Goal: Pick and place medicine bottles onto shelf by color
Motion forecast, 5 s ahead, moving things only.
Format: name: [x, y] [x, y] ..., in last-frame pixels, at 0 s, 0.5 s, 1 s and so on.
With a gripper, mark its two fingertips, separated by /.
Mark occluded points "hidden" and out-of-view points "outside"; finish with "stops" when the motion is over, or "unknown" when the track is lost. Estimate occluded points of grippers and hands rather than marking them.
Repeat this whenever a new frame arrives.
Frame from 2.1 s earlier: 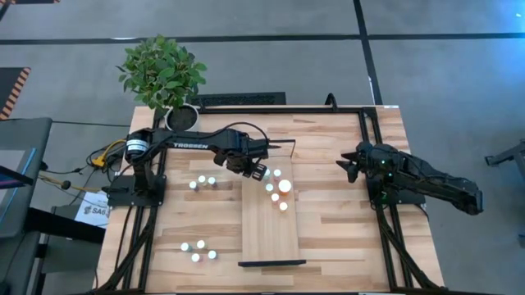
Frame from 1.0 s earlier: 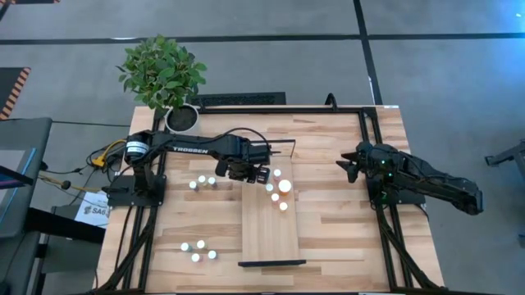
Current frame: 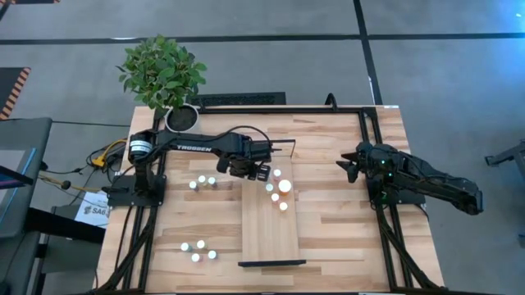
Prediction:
robot's left gripper: [245, 176]/[251, 177] [245, 173]/[253, 175] [248, 173]/[257, 175] [238, 164]/[248, 167] [208, 166]/[211, 176] [208, 169]/[208, 179] [210, 170]/[206, 183] [215, 173]/[212, 184] [215, 177]/[214, 184] [216, 177]/[215, 181] [229, 182]/[230, 187]

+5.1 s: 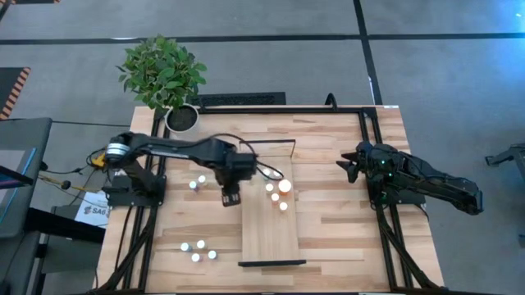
robot's left gripper: [232, 186]/[233, 191] [253, 190]/[254, 195] [256, 183]/[258, 188] [256, 183]/[258, 188] [256, 179]/[260, 188] [228, 167]/[230, 177] [205, 175]/[209, 183] [197, 172]/[202, 183] [198, 171]/[203, 181] [199, 171]/[203, 180] [203, 176]/[205, 179]

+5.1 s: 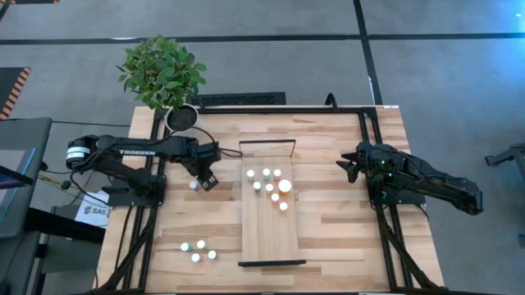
robot's left gripper: [206, 173]/[208, 177] [230, 176]/[233, 179] [249, 190]/[253, 195] [259, 200]/[263, 204] stops

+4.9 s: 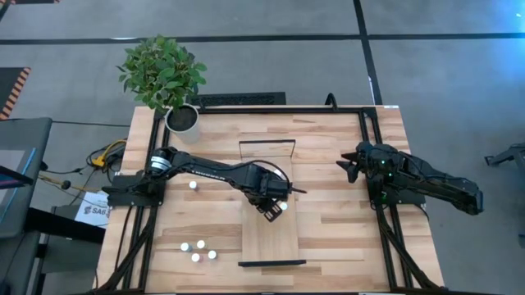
robot's left gripper: [259, 200]/[263, 204] [257, 195]/[263, 201] [247, 187]/[254, 194] [210, 177]/[217, 184] [191, 181]/[199, 186] [185, 180]/[192, 185] [191, 176]/[197, 182] [192, 178]/[198, 184] [191, 178]/[198, 185] [192, 179]/[199, 185] [194, 182]/[197, 185]

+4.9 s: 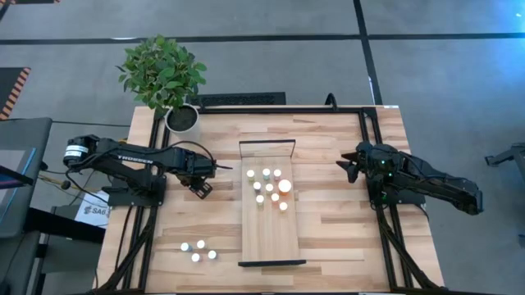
robot's left gripper: [194, 182]/[197, 185] [200, 180]/[203, 183] [212, 187]/[216, 190] [231, 197]/[235, 201] [246, 206]/[249, 210] [255, 212]/[258, 216] [252, 209]/[256, 213] [249, 206]/[254, 211] [253, 197]/[258, 204] [232, 204]/[237, 213] [194, 212]/[198, 222]

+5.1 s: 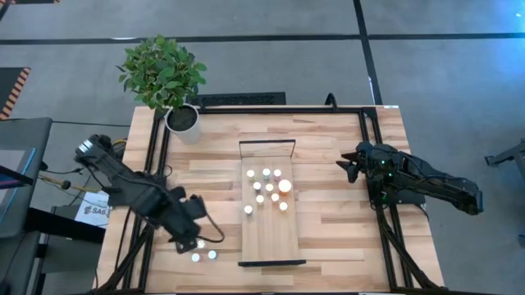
robot's left gripper: [191, 219]/[193, 228] [171, 240]/[171, 249] [170, 241]/[169, 251] [170, 247]/[168, 257] [177, 245]/[175, 255] [181, 240]/[178, 252] [187, 238]/[186, 250] [188, 240]/[187, 251] [188, 240]/[187, 251] [186, 243]/[185, 248] [191, 229]/[190, 235]

